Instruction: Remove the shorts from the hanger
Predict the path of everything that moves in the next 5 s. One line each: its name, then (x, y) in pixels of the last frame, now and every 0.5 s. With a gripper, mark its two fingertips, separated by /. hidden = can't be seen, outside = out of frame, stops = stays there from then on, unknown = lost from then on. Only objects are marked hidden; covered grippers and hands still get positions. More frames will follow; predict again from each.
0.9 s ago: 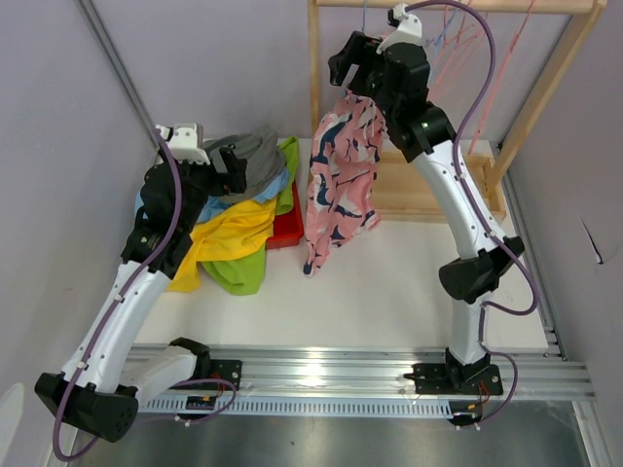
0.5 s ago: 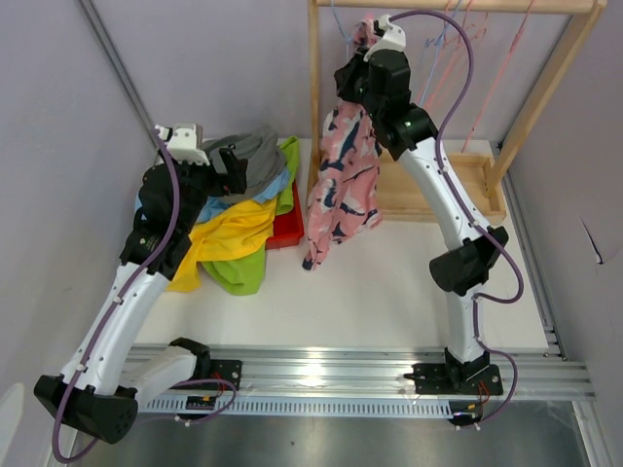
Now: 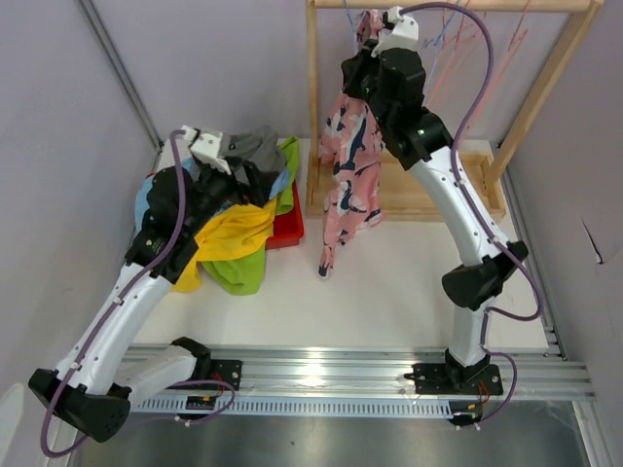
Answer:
pink patterned shorts: (351, 152) (356, 150) (360, 155) (369, 160) (380, 166) (379, 168) (362, 184) (353, 168) (336, 162) (309, 155) (279, 159)
light blue wire hanger: (359, 76) (365, 77) (374, 85) (387, 93) (402, 97) (405, 97) (388, 99) (404, 113) (432, 137) (443, 160) (425, 176)
robot's left gripper: (243, 159)/(277, 171) (306, 196)/(327, 234) (364, 238)/(391, 270) (344, 224)/(379, 246) (344, 222)/(385, 246) (368, 248)/(368, 248) (342, 299)/(342, 299) (364, 329)/(364, 329) (331, 233)/(331, 233) (203, 67)/(203, 67) (181, 89)/(181, 89)
robot's right gripper: (345, 64)/(345, 64) (356, 79)/(356, 79) (354, 95)/(355, 95) (396, 98)/(397, 98) (385, 103)/(385, 103) (398, 98)/(398, 98) (378, 98)/(378, 98) (402, 92)/(402, 92) (426, 129)/(426, 129) (432, 165)/(432, 165) (422, 179)/(422, 179)

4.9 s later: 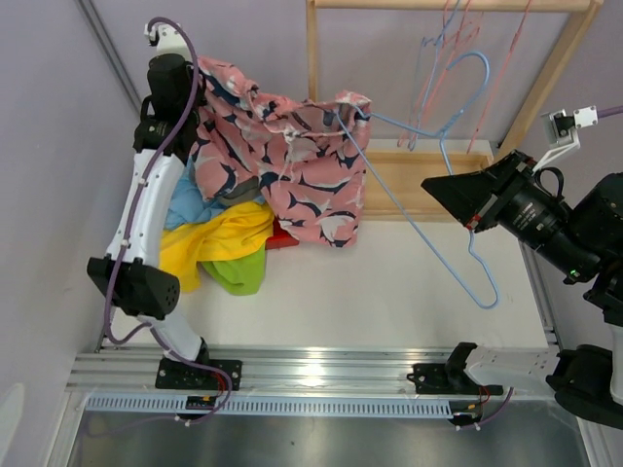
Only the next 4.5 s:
pink patterned shorts: (282, 156) (262, 172) (237, 181) (241, 191) stops
light blue wire hanger: (431, 175) (399, 181) (387, 156) (419, 100) (400, 74) (404, 72) (410, 74) (399, 76) (394, 77) (399, 76)
robot's left gripper: (183, 85)/(183, 85) (178, 117)/(178, 117) (100, 137)/(126, 120) (136, 156)/(171, 138) (179, 187)/(217, 177) (184, 184)/(222, 176) (196, 183)/(236, 182) (193, 219)/(230, 228) (190, 228)/(227, 237) (184, 228)/(222, 235)
robot's right gripper: (424, 179)/(424, 179) (388, 188)/(388, 188) (382, 156)/(382, 156) (412, 98)/(412, 98) (401, 69)/(401, 69) (391, 77)/(393, 78) (394, 108)/(422, 121) (457, 248)/(489, 234) (456, 265)/(491, 254) (450, 258)/(485, 248)

